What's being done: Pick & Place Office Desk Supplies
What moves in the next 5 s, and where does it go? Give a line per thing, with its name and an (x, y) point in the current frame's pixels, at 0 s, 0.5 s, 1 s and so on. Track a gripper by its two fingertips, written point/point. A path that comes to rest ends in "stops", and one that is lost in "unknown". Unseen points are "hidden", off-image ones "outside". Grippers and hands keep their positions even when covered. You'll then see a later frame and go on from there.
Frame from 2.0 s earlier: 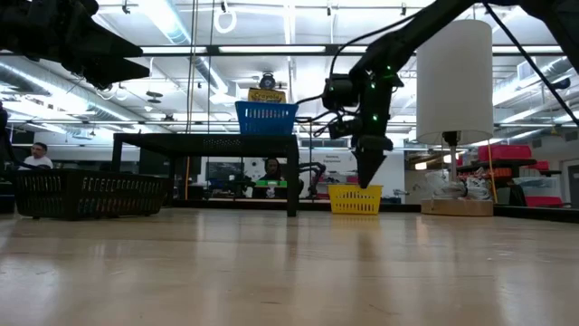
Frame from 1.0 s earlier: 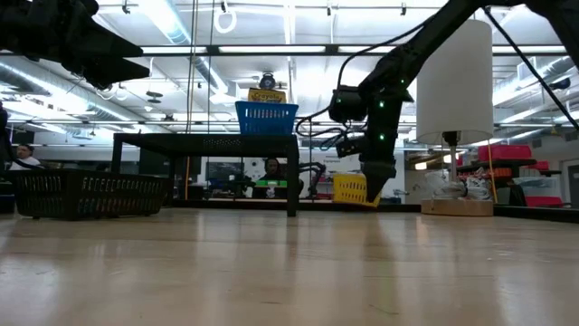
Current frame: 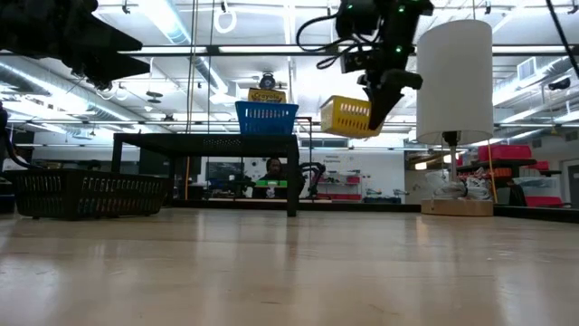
yellow plastic basket: (351, 117) (332, 127) (326, 126) (316, 122) (300, 118) (295, 118) (302, 119) (308, 120) (303, 120) (298, 119) (286, 116)
blue plastic basket: (266, 120) (266, 120) (266, 120) (258, 120) (242, 119) (237, 119) (235, 119) (233, 119) (233, 119) (233, 119) (220, 118)
yellow Crayola crayon boxes: (267, 108) (267, 108) (267, 108) (259, 108) (245, 107) (239, 107) (237, 107) (235, 107) (235, 107) (235, 107) (223, 107)
black metal desk shelf: (206, 161) (206, 161) (206, 161) (206, 161) (206, 161) (205, 161) (204, 161) (204, 161) (204, 161) (204, 161) (193, 161)
robot's right gripper: (372, 129)/(372, 129) (354, 134)/(354, 134) (345, 134)/(345, 134) (334, 131)/(334, 131) (312, 124)/(312, 124) (312, 137)/(312, 137) (306, 118)/(306, 118) (330, 135)/(330, 135) (315, 126)/(315, 126) (312, 133)/(312, 133) (300, 130)/(300, 130)

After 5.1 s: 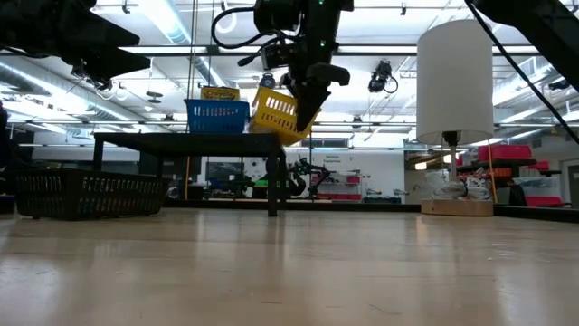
yellow plastic basket: (283, 116) (277, 113) (271, 109) (269, 109) (269, 113) (267, 116) (268, 119) stops
blue plastic basket: (217, 118) (205, 117) (194, 117) (189, 117) stops
yellow Crayola crayon boxes: (220, 107) (210, 106) (199, 106) stops
robot's left gripper: (151, 63)/(139, 42) (151, 63)/(139, 42) (151, 63)/(139, 42) (151, 63)/(139, 42) (152, 60)/(140, 38) (152, 59)/(140, 37) (152, 59)/(140, 37) (152, 59)/(139, 36) (152, 59)/(139, 37) (149, 21)/outside (149, 17)/outside
robot's right gripper: (299, 130)/(299, 130) (302, 129)/(302, 129) (287, 124)/(287, 124) (301, 122)/(301, 122) (291, 134)/(291, 134) (285, 131)/(285, 131) (287, 131)/(284, 128) (275, 123)/(270, 116) (255, 82)/(253, 76) (292, 75)/(293, 75) (312, 115)/(312, 115)

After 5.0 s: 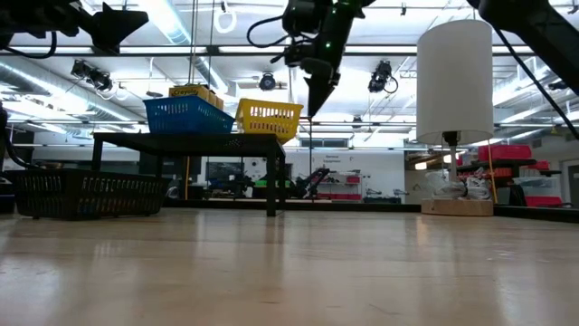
yellow plastic basket: (269, 120) (255, 120) (252, 120) (250, 120) (244, 119) (247, 122) (242, 122) (238, 122) (236, 122) stops
blue plastic basket: (189, 117) (188, 117) (187, 117) (186, 117) (180, 117) (179, 117) (176, 117) (173, 118) stops
yellow Crayola crayon boxes: (195, 106) (195, 106) (194, 106) (193, 106) (189, 106) (188, 106) (185, 106) (182, 107) stops
robot's right gripper: (312, 115)/(312, 115) (290, 114)/(290, 114) (288, 113)/(288, 113) (285, 125)/(285, 125) (274, 123)/(274, 123) (279, 131)/(279, 131) (266, 136)/(266, 136) (271, 139)/(271, 139) (262, 134)/(262, 134) (263, 135)/(263, 135) (265, 129)/(265, 129)

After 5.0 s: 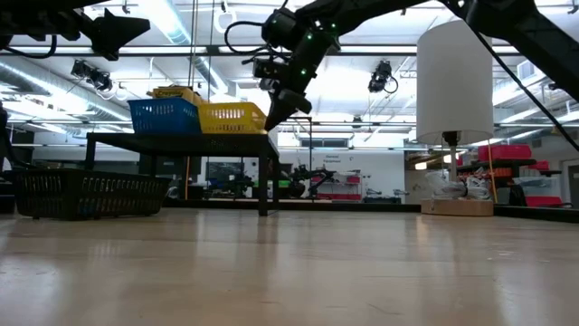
blue plastic basket: (168, 118) (168, 118) (168, 118) (168, 118) (168, 118) (161, 117) (143, 119) (138, 118) (135, 117) stops
yellow Crayola crayon boxes: (177, 107) (177, 107) (177, 107) (177, 107) (176, 107) (168, 105) (149, 103) (145, 103) stops
robot's left gripper: (151, 24)/outside (152, 51)/(146, 34) (156, 76)/(150, 85) (147, 93)/(137, 104) (143, 104)/(138, 111) (144, 117)/(144, 117) (118, 116)/(118, 116) (105, 114)/(105, 115) (110, 115)/(107, 116) (114, 111)/(106, 114) (116, 110)/(102, 117)
robot's right gripper: (265, 129)/(265, 129) (261, 92)/(260, 91) (299, 93)/(294, 92) (328, 80)/(318, 82) (330, 69)/(319, 73) (327, 66)/(315, 70) stops

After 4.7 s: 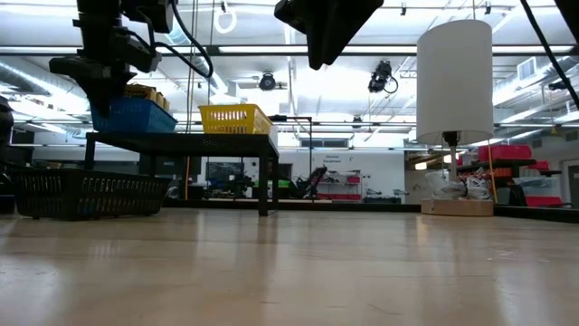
yellow plastic basket: (235, 121) (235, 121) (235, 121) (235, 121) (235, 121) (230, 121) (219, 118) (208, 108) (204, 106) (200, 114) (198, 117)
robot's left gripper: (115, 110)/(106, 115) (113, 110)/(97, 116) (122, 94)/(112, 97) (143, 4)/outside (148, 14)/(137, 1) stops
robot's right gripper: (326, 63)/(315, 68) (319, 61)/(307, 65) (239, 65)/(236, 66) (235, 92)/(236, 91) (240, 112)/(242, 109) (237, 117)/(238, 115) (227, 108)/(227, 108) (214, 95)/(214, 94) (214, 95)/(214, 94) (205, 83)/(206, 80) (222, 90)/(223, 88)

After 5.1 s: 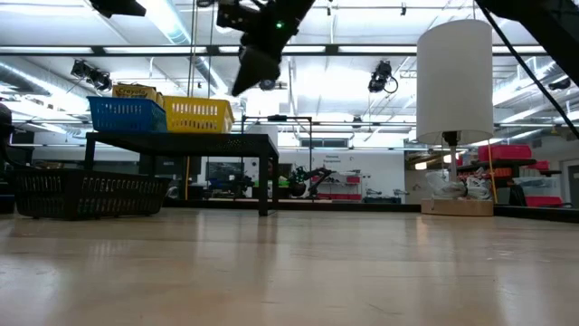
yellow plastic basket: (198, 117) (197, 117) (186, 115) stops
robot's left gripper: (148, 15)/(137, 1) (147, 14)/outside (146, 16)/(135, 2) (146, 16)/(134, 1) (137, 30)/(122, 10) (160, 44)/(146, 26) (170, 35)/(157, 15) (139, 54)/(119, 30) (143, 70)/(117, 50) (151, 108)/(137, 99) (228, 83)/(213, 62)
robot's right gripper: (233, 94)/(233, 94) (231, 122)/(231, 122) (213, 111)/(213, 111) (230, 124)/(230, 124) (186, 95)/(181, 93) (146, 148)/(142, 139) (150, 170)/(148, 161) (187, 155)/(172, 150) outside outside outside

